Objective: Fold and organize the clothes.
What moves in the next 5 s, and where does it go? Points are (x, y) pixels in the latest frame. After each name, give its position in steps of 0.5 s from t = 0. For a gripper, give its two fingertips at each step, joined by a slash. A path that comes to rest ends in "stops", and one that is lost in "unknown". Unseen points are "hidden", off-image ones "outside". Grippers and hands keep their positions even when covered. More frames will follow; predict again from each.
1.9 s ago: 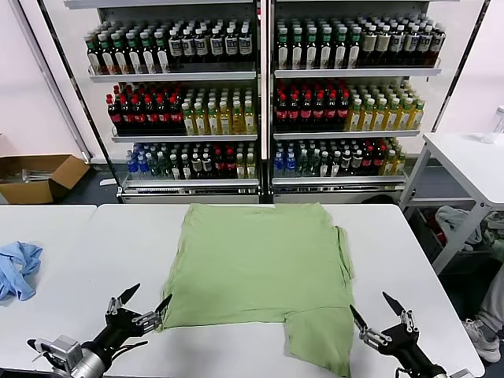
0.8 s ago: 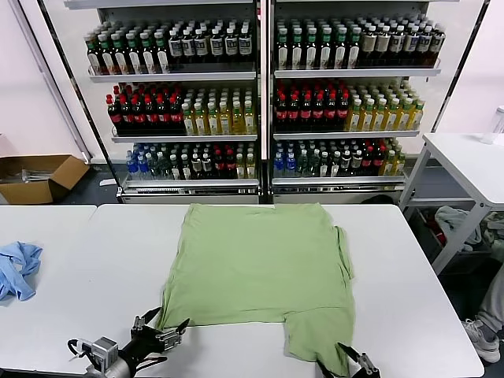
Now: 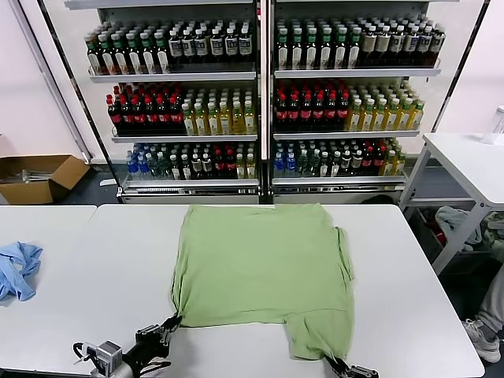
green polo shirt: (266, 272) (266, 276) (265, 269) (263, 256) (262, 250) (262, 249) (262, 249) (262, 249) (260, 255) (256, 274) (254, 289)
robot's left gripper: (178, 319)/(181, 320) (176, 318)/(178, 319) (182, 288)/(183, 289) (188, 256)/(190, 256) (185, 249)/(187, 249) (172, 251)/(189, 255) (175, 264)/(199, 270) (182, 276)/(192, 279) (179, 287)/(180, 287) (168, 315)/(169, 316) (154, 319)/(163, 322)
robot's right gripper: (328, 356)/(326, 358) (325, 348)/(323, 350) (321, 295)/(319, 296) (321, 246)/(320, 246) (322, 237)/(314, 239) (353, 250)/(329, 257) (354, 276)/(336, 281) (344, 287)/(341, 288) (344, 297)/(342, 298) (343, 327)/(341, 327) (354, 313)/(338, 319)

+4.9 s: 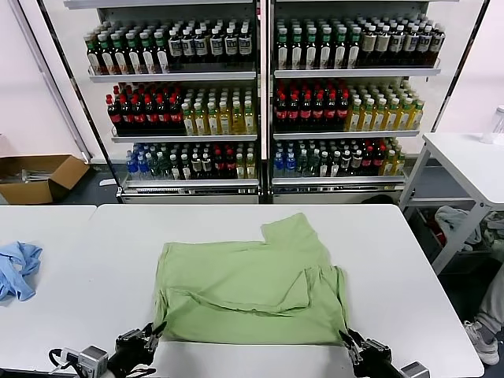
green polo shirt: (254, 289) (254, 289) (254, 289) (254, 289) (254, 289) (254, 289) (254, 289) (254, 288) (254, 288) (252, 298) (251, 303)
robot's left gripper: (159, 321)/(164, 323) (132, 302)/(157, 310) (142, 271)/(168, 280) (149, 252)/(172, 258) (160, 241)/(182, 245) (166, 243)/(185, 248) (175, 247)/(182, 249) (175, 243)/(177, 243) (172, 239)/(174, 240) (170, 258)/(172, 258) (162, 285)/(167, 288)
robot's right gripper: (351, 322)/(339, 327) (354, 263)/(327, 274) (329, 221)/(307, 229) (319, 208)/(298, 215) (312, 214)/(293, 221) (302, 220)/(295, 222) (300, 220)/(298, 221) (299, 214)/(298, 215) (305, 222)/(304, 222) (321, 254)/(319, 255) (343, 284)/(334, 287)

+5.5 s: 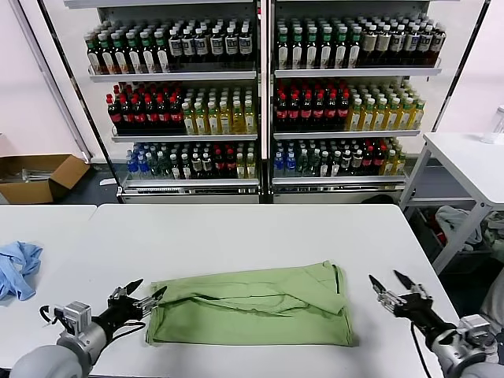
green polo shirt: (250, 307) (250, 307) (249, 307) (242, 306) (208, 303) (187, 296) (202, 300) (213, 304) stops
robot's left gripper: (142, 282)/(166, 288) (135, 297)/(167, 297) (154, 311)/(172, 310) (158, 310)/(160, 310) (110, 278)/(112, 279) (118, 248)/(120, 249) (199, 265)/(201, 266) (234, 289)/(244, 296) (229, 273)/(256, 288) (185, 263)/(214, 273) (167, 273)/(193, 278)
robot's right gripper: (404, 272)/(376, 275) (430, 273)/(397, 274) (435, 275)/(401, 275) (435, 273)/(401, 273) (428, 268)/(395, 268) (421, 268)/(388, 268) (423, 270)/(390, 270) (418, 272)/(385, 272) (414, 273)/(382, 272) (407, 273)/(375, 273) (406, 277)/(374, 277)

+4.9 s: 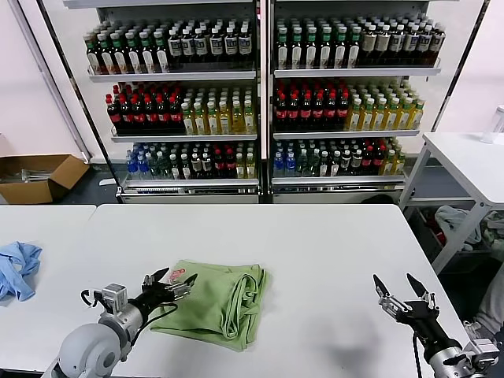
green polo shirt: (213, 304) (213, 304) (215, 305) (196, 297) (131, 277) (97, 267) (159, 269) (193, 272) (218, 275) stops
robot's left gripper: (169, 270)/(196, 276) (162, 285)/(186, 288) (181, 293)/(190, 294) (171, 278)/(173, 278) (86, 253)/(89, 252) (88, 236)/(90, 236) (190, 247)/(192, 246) (229, 243)/(235, 241) (209, 244)/(228, 234) (165, 241)/(188, 229) (146, 250)/(170, 237)
robot's right gripper: (406, 276)/(374, 276) (412, 276)/(380, 275) (414, 273)/(382, 272) (415, 272)/(382, 271) (411, 271)/(379, 270) (414, 273)/(382, 272) (408, 278)/(375, 279) (389, 274)/(356, 277) (346, 264)/(317, 271) (298, 269)/(272, 280) (266, 274)/(248, 283)

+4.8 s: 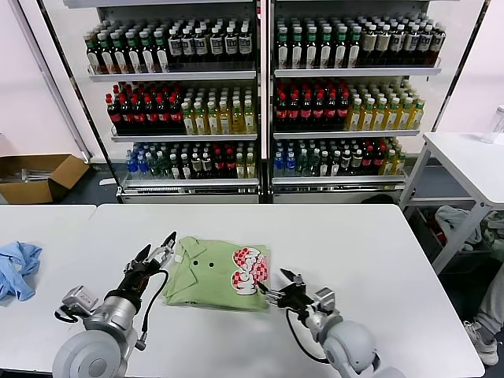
green polo shirt: (218, 275) (216, 274) (228, 277) (235, 278) (243, 279) (251, 280) stops
robot's left gripper: (152, 246)/(176, 234) (143, 251)/(167, 238) (143, 249)/(168, 237) (149, 250)/(173, 238) (152, 248)/(176, 236) (147, 251)/(172, 240) (148, 253)/(174, 242) (130, 248)/(161, 245) (110, 248)/(144, 248) (101, 249)/(136, 252) (101, 249)/(137, 253)
robot's right gripper: (278, 272)/(255, 283) (256, 276)/(247, 281) (267, 278)/(265, 280) (303, 269)/(295, 274) (304, 256)/(280, 268) (265, 263)/(240, 277) (269, 259)/(243, 274) (323, 250)/(293, 260) (366, 261)/(333, 268) (379, 270)/(346, 275) (389, 269)/(354, 274)

